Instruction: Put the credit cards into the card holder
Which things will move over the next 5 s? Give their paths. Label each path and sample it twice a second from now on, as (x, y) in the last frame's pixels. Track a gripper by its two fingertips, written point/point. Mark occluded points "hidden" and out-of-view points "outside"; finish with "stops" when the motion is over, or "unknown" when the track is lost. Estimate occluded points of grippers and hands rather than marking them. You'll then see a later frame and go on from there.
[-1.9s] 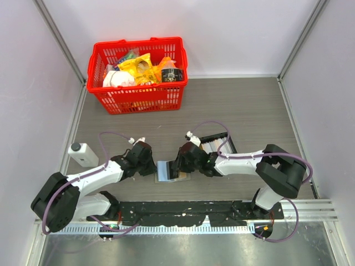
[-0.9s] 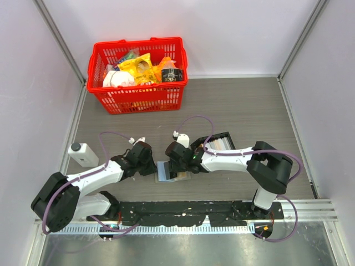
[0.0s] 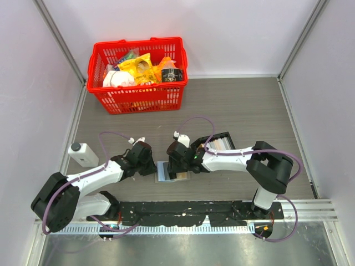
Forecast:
robot's right gripper: (168, 169)/(174, 169) (170, 168)/(177, 168) (167, 170)/(174, 170) (168, 167)/(174, 167) (170, 168)/(176, 168) (165, 170)/(171, 170) (164, 170)/(169, 170) (174, 154)/(181, 153) (196, 150)/(206, 149) (200, 154)/(210, 150) (202, 152)/(211, 149)

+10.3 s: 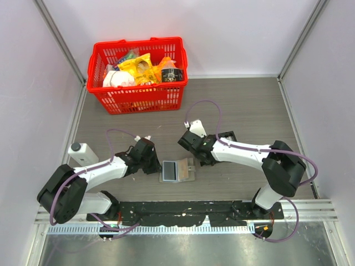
robot's right gripper: (205, 151)/(207, 150) (202, 150)/(204, 150) (201, 150)/(203, 150) (201, 148)/(205, 147) (202, 148)/(205, 148) (201, 152)/(204, 152) stops

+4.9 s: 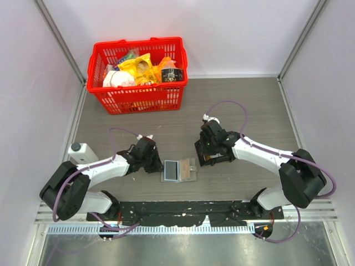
gold credit card: (205, 152) (204, 151) (203, 149) (202, 149) (203, 147) (198, 146) (176, 159) (170, 163) (168, 164) (166, 165) (167, 167)
robot's right gripper: (200, 152)/(203, 152) (203, 150)/(203, 150) (203, 147)/(204, 147) (201, 148)/(202, 148) (206, 146)/(206, 146) (202, 142)/(202, 142) (174, 159)/(174, 159) (171, 163)/(172, 163) (170, 164)/(171, 164) (169, 165)/(169, 165) (168, 168)/(169, 168)

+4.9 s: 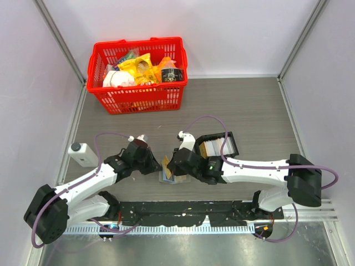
robot's right gripper: (168, 166)/(169, 166) (169, 169)/(169, 169) (172, 166)/(172, 166) (173, 167)/(173, 167) (169, 169)/(169, 169) (171, 168)/(171, 168) (169, 168)/(169, 168) (170, 168)/(170, 168) (176, 168)/(176, 168) (168, 161)/(168, 161) (169, 163)/(169, 163)

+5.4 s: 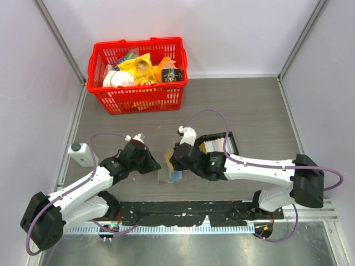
gold credit card: (169, 161) (178, 164) (184, 167) (175, 169) (178, 165) (184, 165) (183, 167) (172, 167) (170, 167) (177, 167) (184, 166)
robot's left gripper: (160, 166)/(160, 166) (156, 171)/(156, 171) (156, 172)/(156, 172) (156, 172)/(156, 172) stops
robot's right gripper: (171, 160)/(171, 160) (180, 163)/(180, 163) (186, 166)/(186, 166) (178, 168)/(178, 168) (175, 165)/(175, 165) (186, 163)/(187, 163) (187, 168)/(187, 168) (175, 167)/(175, 167) (173, 160)/(173, 160) (188, 165)/(188, 165) (191, 167)/(191, 167)

